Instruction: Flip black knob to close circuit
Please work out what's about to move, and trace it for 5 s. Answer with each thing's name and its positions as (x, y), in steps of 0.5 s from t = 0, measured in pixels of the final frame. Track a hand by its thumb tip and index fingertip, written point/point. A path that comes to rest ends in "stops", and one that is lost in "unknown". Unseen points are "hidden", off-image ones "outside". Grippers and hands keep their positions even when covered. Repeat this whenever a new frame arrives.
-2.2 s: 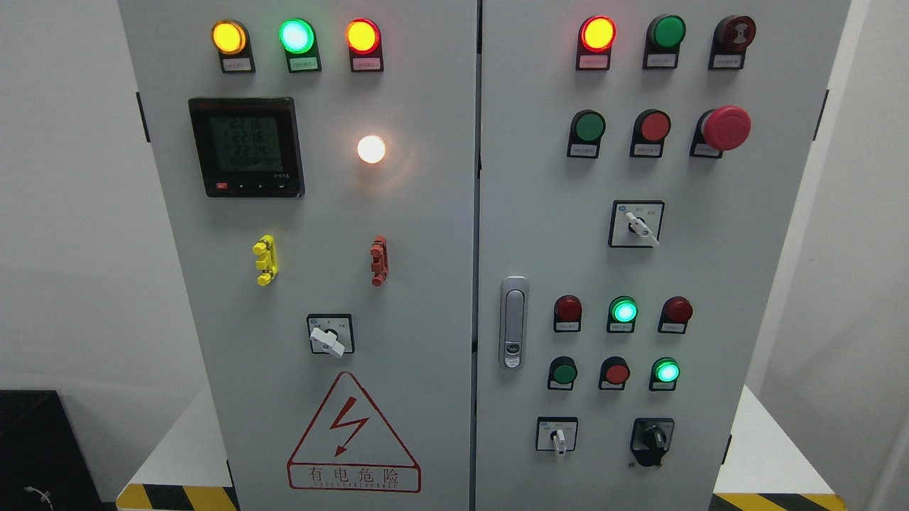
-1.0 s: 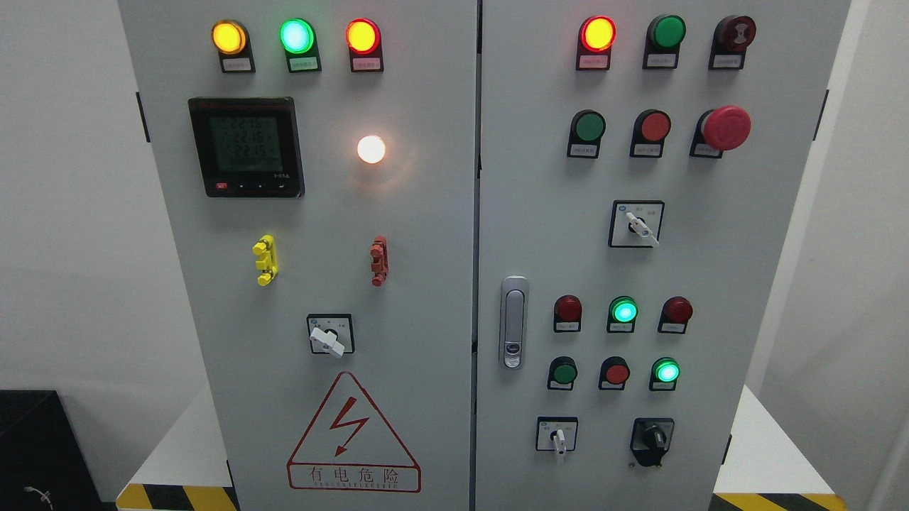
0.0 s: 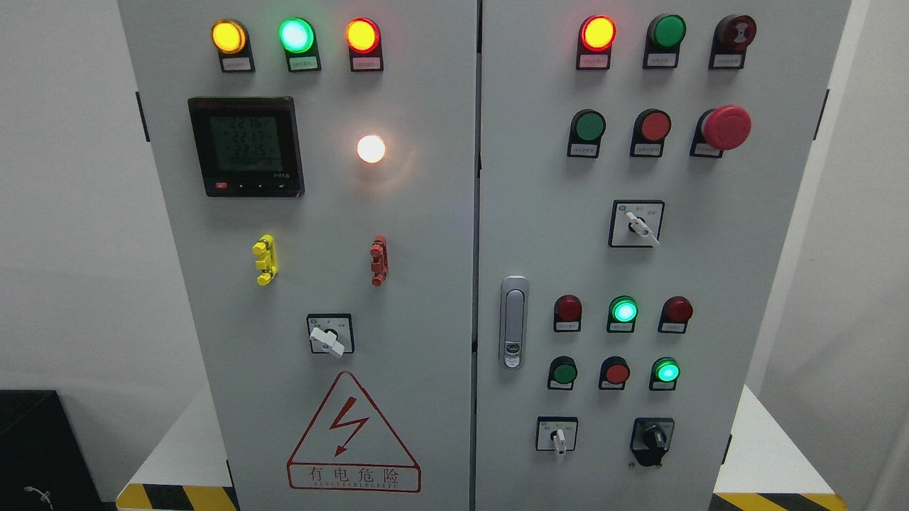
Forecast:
grey robot hand: outside outside outside outside outside outside outside outside (643, 495)/(692, 507) (637, 480)/(685, 493) (629, 461)/(676, 476)

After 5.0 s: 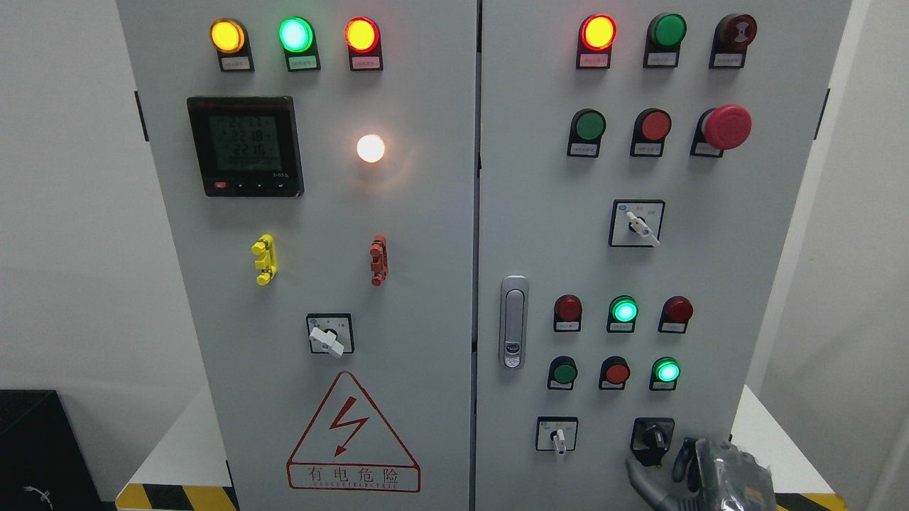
grey robot hand: (629, 460)/(676, 476) (633, 457)/(680, 476) (638, 458)/(685, 476) (641, 458)/(689, 475) (644, 458)/(692, 474) (647, 457)/(696, 473) (651, 458)/(701, 474) (656, 458)/(705, 474) stops

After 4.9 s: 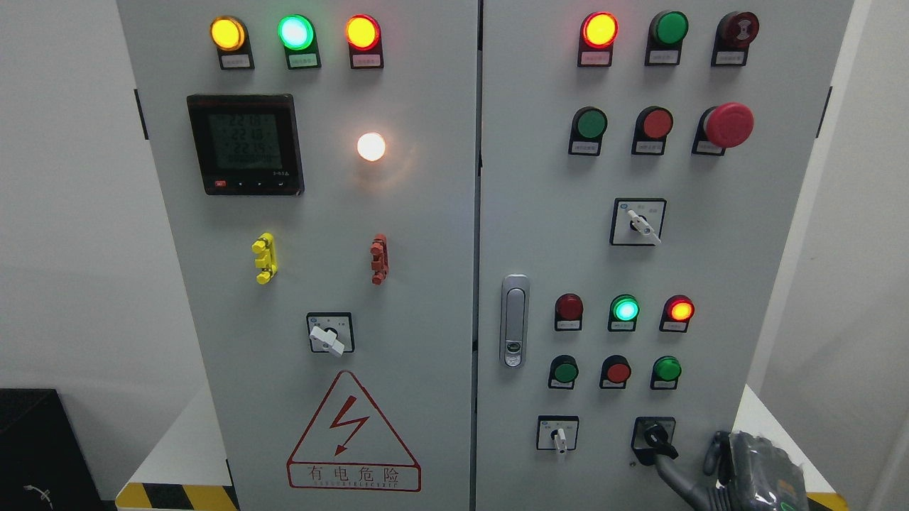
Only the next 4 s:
grey robot hand: (660, 457)/(707, 471) (653, 458)/(702, 474) (641, 462)/(689, 478) (636, 477)/(675, 479) (635, 500)/(662, 479) (637, 510)/(657, 492) outside outside outside

